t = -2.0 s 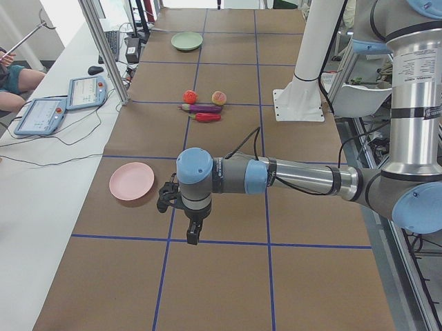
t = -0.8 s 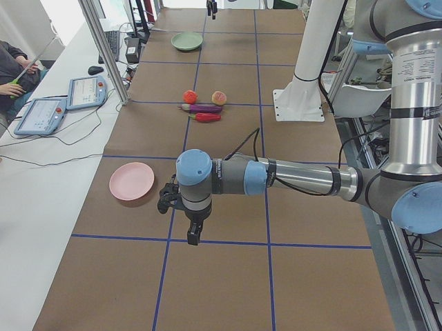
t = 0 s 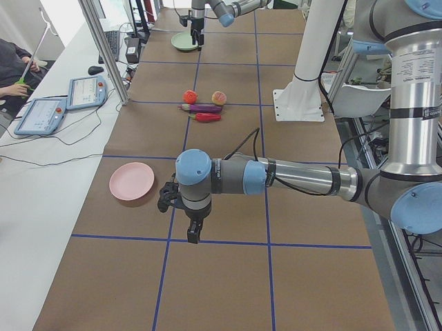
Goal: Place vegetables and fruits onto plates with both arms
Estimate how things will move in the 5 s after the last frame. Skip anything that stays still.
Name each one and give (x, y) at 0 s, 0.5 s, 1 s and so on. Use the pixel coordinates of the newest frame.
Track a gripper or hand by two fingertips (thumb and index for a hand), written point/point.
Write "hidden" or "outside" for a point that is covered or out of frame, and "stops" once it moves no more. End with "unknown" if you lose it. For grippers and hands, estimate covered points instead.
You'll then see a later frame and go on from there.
red round fruit: (190, 97) (190, 97) (190, 97) (190, 97) (190, 97) (190, 97) (187, 92) (182, 84) (178, 70) (177, 41) (179, 40)
human hand on the left: (26, 85)/(30, 88) (26, 81)/(30, 85) (23, 78)/(26, 82) (19, 76)/(22, 80) (13, 72)/(17, 77) (12, 71)/(16, 76) stops
human hand on the right: (32, 64)/(37, 70) (39, 61)/(45, 66) (36, 62)/(41, 67) (33, 62)/(37, 68) (30, 67)/(37, 73) (33, 71)/(39, 78) (29, 77)/(34, 84) (21, 83)/(25, 90) (19, 84)/(24, 90) (33, 68)/(41, 71) (36, 67)/(43, 70)
robot's right gripper: (200, 53)/(195, 48) (194, 77)/(190, 70) (189, 90)/(187, 81) (188, 96)/(187, 87) (189, 99)/(188, 89) (190, 102)/(189, 91) (191, 103)/(189, 93) (186, 98)/(186, 90) (178, 75)/(177, 68) (180, 46)/(176, 40) (186, 43)/(182, 38)

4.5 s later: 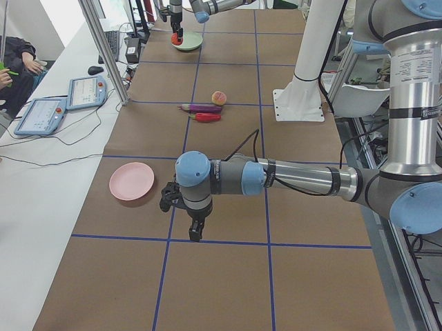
peach: (219, 98) (219, 98) (219, 98) (219, 98) (219, 98) (219, 98) (219, 98) (219, 98) (215, 94) (211, 91) (195, 66)
human hand on the left: (7, 70)/(11, 74) (9, 70)/(13, 75) (11, 70)/(14, 75) (13, 72)/(17, 76) (16, 73)/(19, 77) (18, 75)/(21, 79) (21, 77)/(24, 81) (23, 79)/(26, 83) (23, 78)/(26, 82) stops
human hand on the right: (34, 67)/(41, 70) (36, 67)/(44, 70) (38, 66)/(46, 70) (31, 64)/(38, 70) (24, 62)/(30, 69) (28, 65)/(34, 72) (33, 68)/(38, 74) (37, 72)/(42, 77) (42, 62)/(47, 66) (47, 53)/(53, 54) (40, 46)/(46, 47)
robot's right gripper: (180, 45)/(176, 40) (186, 43)/(182, 38) (183, 42)/(179, 36) (182, 58)/(180, 51) (195, 84)/(195, 75) (208, 95)/(207, 85) (216, 102)/(214, 91) (218, 103)/(216, 92) (220, 105)/(218, 94) (213, 98)/(211, 88) (193, 68)/(190, 60)

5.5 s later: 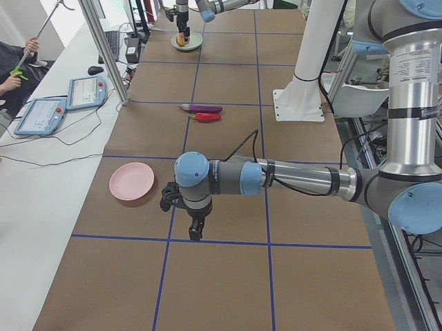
human hand on the right: (31, 41)/(37, 41) (25, 39)/(31, 39) (28, 41)/(35, 42) (37, 45)/(43, 46) (43, 51)/(49, 52) (43, 58)/(49, 61) (43, 66)/(48, 70) (43, 68)/(48, 73) (43, 68)/(48, 73) (41, 64)/(47, 68) (34, 49)/(40, 51)
robot's left gripper: (199, 236)/(206, 212) (199, 236)/(206, 211) (199, 236)/(206, 211) (199, 235)/(206, 211) (194, 230)/(203, 206) (172, 209)/(184, 188) (167, 180)/(176, 160) (179, 154)/(186, 138) (194, 132)/(196, 119) (202, 121)/(203, 109) (200, 121)/(202, 110)
robot's right gripper: (187, 44)/(183, 38) (192, 39)/(187, 34) (191, 36)/(187, 30) (192, 18)/(191, 13) (208, 7)/(208, 2) (216, 8)/(216, 3) stops

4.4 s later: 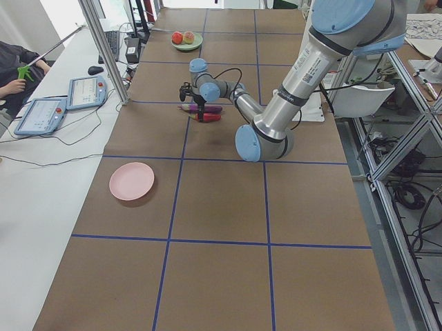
red chili pepper: (206, 117) (206, 117) (206, 117) (206, 117) (206, 118) (194, 127) (175, 141) (156, 155) (145, 169) (138, 179) (138, 179)
human hand on the left: (23, 79)/(26, 83) (21, 78)/(24, 82) (19, 77)/(23, 81) (17, 76)/(20, 80) (13, 75)/(17, 80) (10, 74)/(14, 78) (8, 72)/(12, 77) (6, 71)/(10, 76) (14, 75)/(18, 79) (21, 78)/(25, 82) (22, 80)/(26, 84)
human hand on the right: (43, 68)/(48, 73) (36, 53)/(42, 56) (29, 38)/(35, 39) (20, 27)/(26, 26) (6, 25)/(12, 24) (1, 24)/(7, 24) (1, 25)/(7, 24) (1, 25)/(7, 24) (24, 43)/(30, 42) (42, 57)/(48, 58) (42, 62)/(47, 64)
robot's left gripper: (201, 122)/(203, 110) (201, 121)/(203, 110) (199, 122)/(201, 111) (201, 125)/(202, 114) (202, 124)/(203, 115) (202, 123)/(202, 119) (181, 125)/(182, 122) (148, 157)/(151, 153) (128, 178)/(134, 172) (130, 155)/(139, 143) (175, 122)/(177, 111)

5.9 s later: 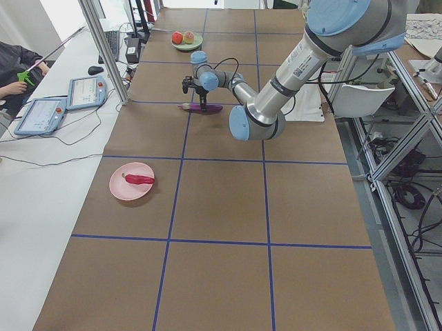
purple eggplant: (201, 108) (182, 116) (163, 124) (145, 137) (133, 157) (136, 163) stops
robot's left gripper: (204, 112)/(204, 105) (204, 111)/(204, 106) (183, 112)/(184, 107) (141, 145)/(145, 140) (134, 163)/(137, 158) (129, 168)/(136, 159) (124, 171)/(129, 166) (122, 170)/(128, 162) (122, 179)/(133, 162) (139, 209)/(148, 186) (165, 232)/(172, 208)

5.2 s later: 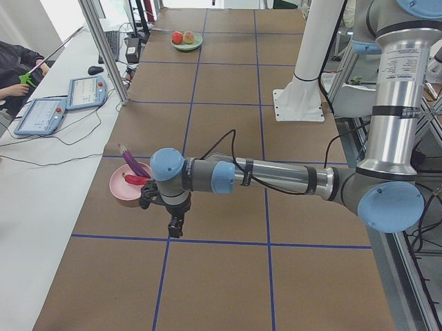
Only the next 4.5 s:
robot's left gripper: (180, 234)/(187, 210) (203, 238)/(211, 214) (205, 236)/(212, 212) (206, 232)/(212, 208) stops

